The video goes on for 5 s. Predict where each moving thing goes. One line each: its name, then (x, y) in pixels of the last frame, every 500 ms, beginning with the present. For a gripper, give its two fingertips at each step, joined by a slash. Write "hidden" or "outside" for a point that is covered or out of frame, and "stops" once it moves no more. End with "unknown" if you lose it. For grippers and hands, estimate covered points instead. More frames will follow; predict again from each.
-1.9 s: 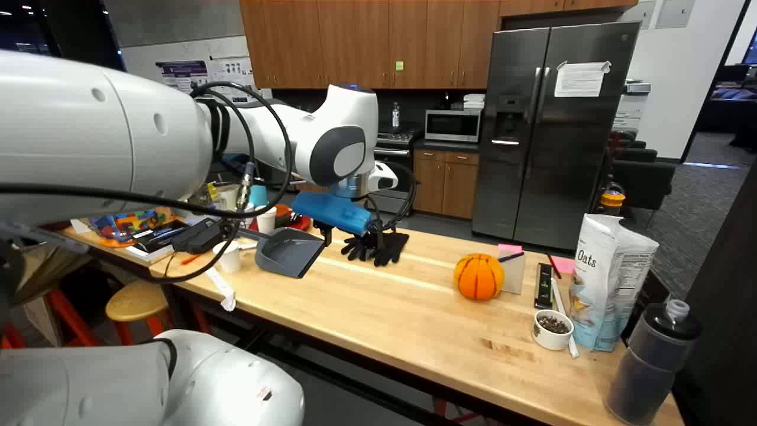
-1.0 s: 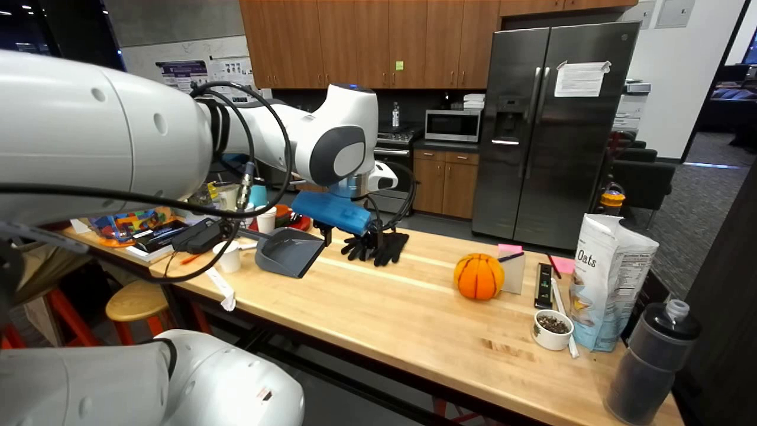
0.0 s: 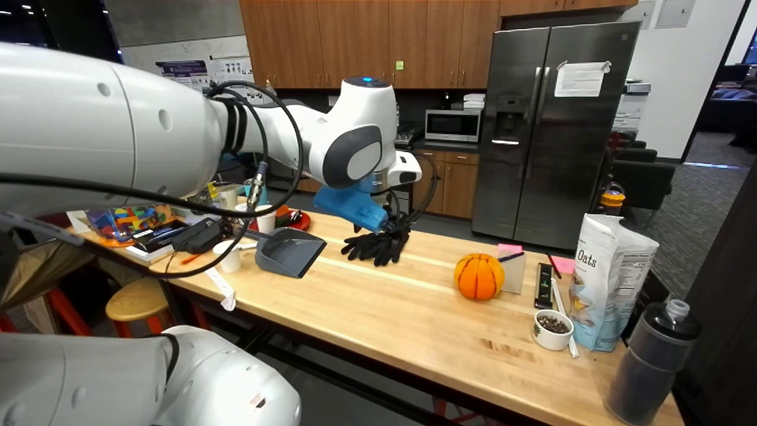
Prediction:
gripper: (393, 249)/(361, 234) (436, 243)/(407, 224) (474, 240)/(447, 217) (493, 261)/(469, 233) (505, 257)/(481, 230) (514, 241)/(496, 216) (511, 234)/(501, 212) stops

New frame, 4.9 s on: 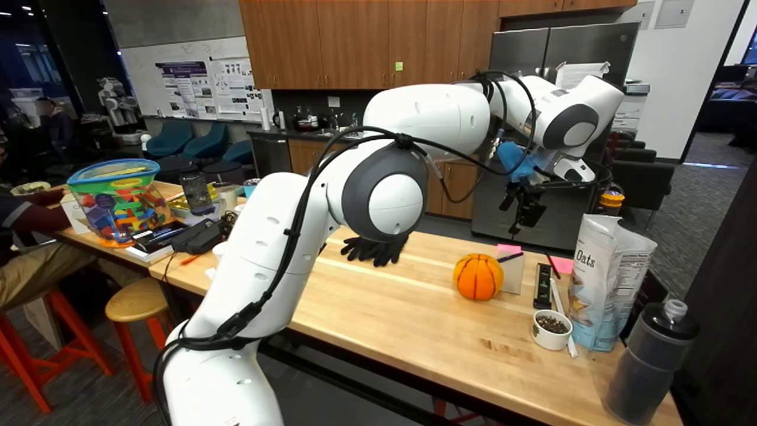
gripper: (511, 234)/(502, 212) (511, 233)/(502, 212) (518, 225)/(513, 203) (513, 231)/(512, 210) (505, 241)/(506, 226) (497, 250)/(499, 239) (497, 261)/(499, 248) (502, 266)/(504, 252) (499, 276)/(500, 263) (507, 284)/(507, 272) (511, 276)/(510, 268)

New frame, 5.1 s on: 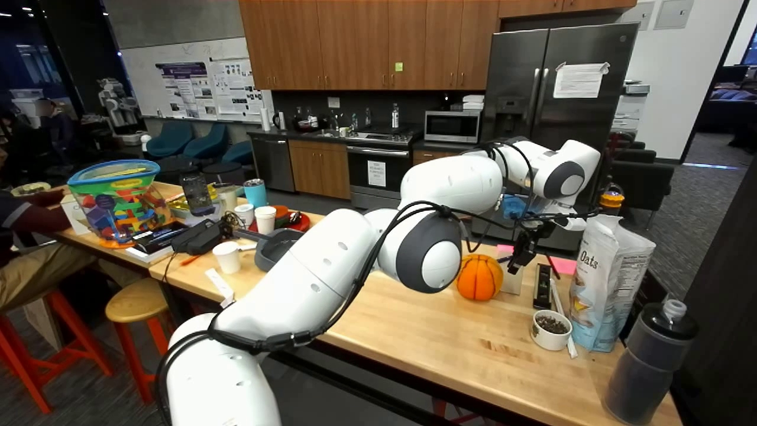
orange plush pumpkin: (479, 277) (479, 277) (479, 277) (479, 277) (478, 277) (472, 277) (466, 277) stops
gripper: (511, 274)/(511, 268) (510, 274)/(510, 274) (507, 265)/(507, 265) (515, 276)/(515, 276) (512, 278)/(512, 278) (497, 272)/(497, 271) (492, 274)/(492, 274) (479, 254)/(479, 254) (480, 246)/(480, 245) (503, 250)/(501, 243) (502, 246)/(496, 235)

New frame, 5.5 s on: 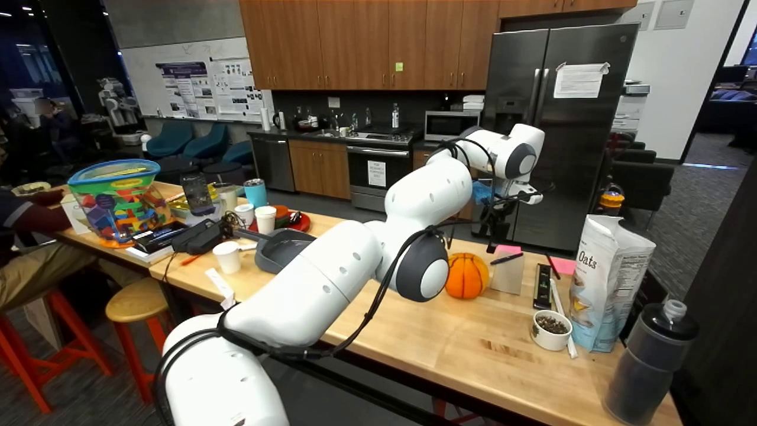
orange plush pumpkin: (464, 276) (464, 276) (464, 276) (465, 277) (467, 278) (471, 274) (478, 252) (473, 223) (458, 201) (445, 193) (433, 188)
gripper: (490, 252)/(481, 238) (484, 262)/(475, 247) (480, 262)/(470, 248) (479, 268)/(469, 254) (478, 273)/(473, 265) (479, 267)/(478, 265) (488, 243)/(487, 241) (484, 213)/(483, 211) (461, 187)/(459, 185) (449, 180)/(447, 179) (437, 175)/(435, 175)

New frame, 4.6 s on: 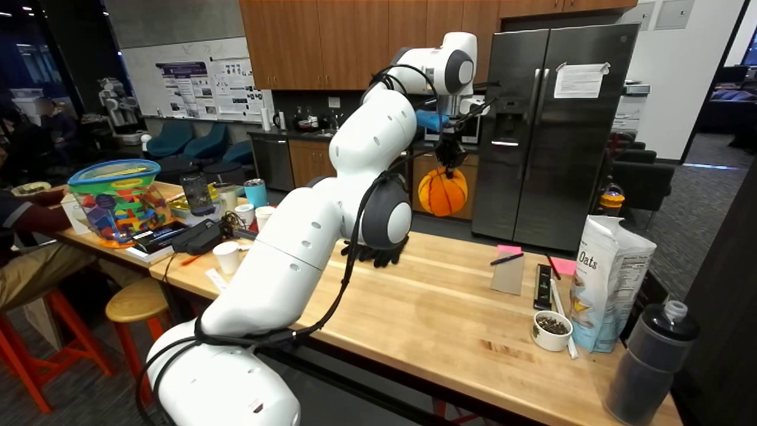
orange plush pumpkin: (442, 192) (430, 187) (421, 182) (415, 182) (412, 186) (408, 189) (413, 198) (422, 209) (414, 206) (407, 199) (411, 213)
gripper: (448, 179)/(446, 178) (434, 174)/(431, 173) (421, 168)/(418, 169) (420, 162)/(417, 163) (417, 161)/(414, 162) (408, 173)/(406, 175) (415, 188)/(412, 189) (422, 196)/(419, 196) (412, 193)/(409, 194) (405, 186)/(402, 187) (404, 174)/(395, 177)

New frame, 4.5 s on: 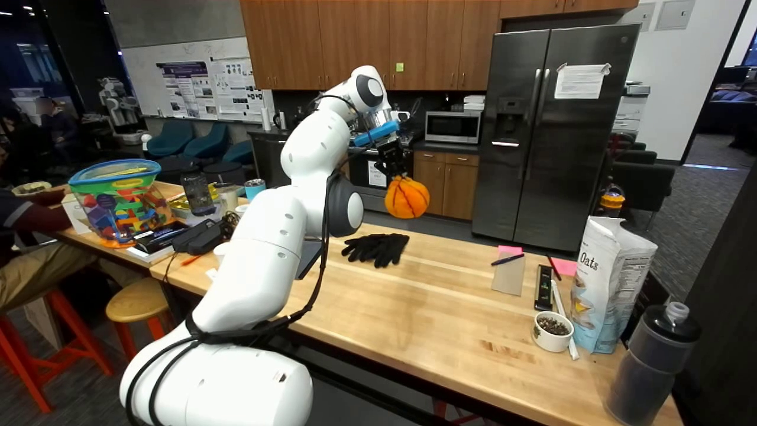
orange plush pumpkin: (407, 199) (412, 214) (416, 230) (412, 242) stops
gripper: (405, 185)/(402, 186) (403, 172)/(393, 175) (406, 152)/(385, 157) (404, 155)/(382, 161) (405, 155)/(382, 160) (405, 155)/(382, 160) (405, 155)/(382, 160) (405, 155)/(382, 160) (409, 154)/(387, 160) (437, 163)/(416, 166) (430, 179)/(410, 181)

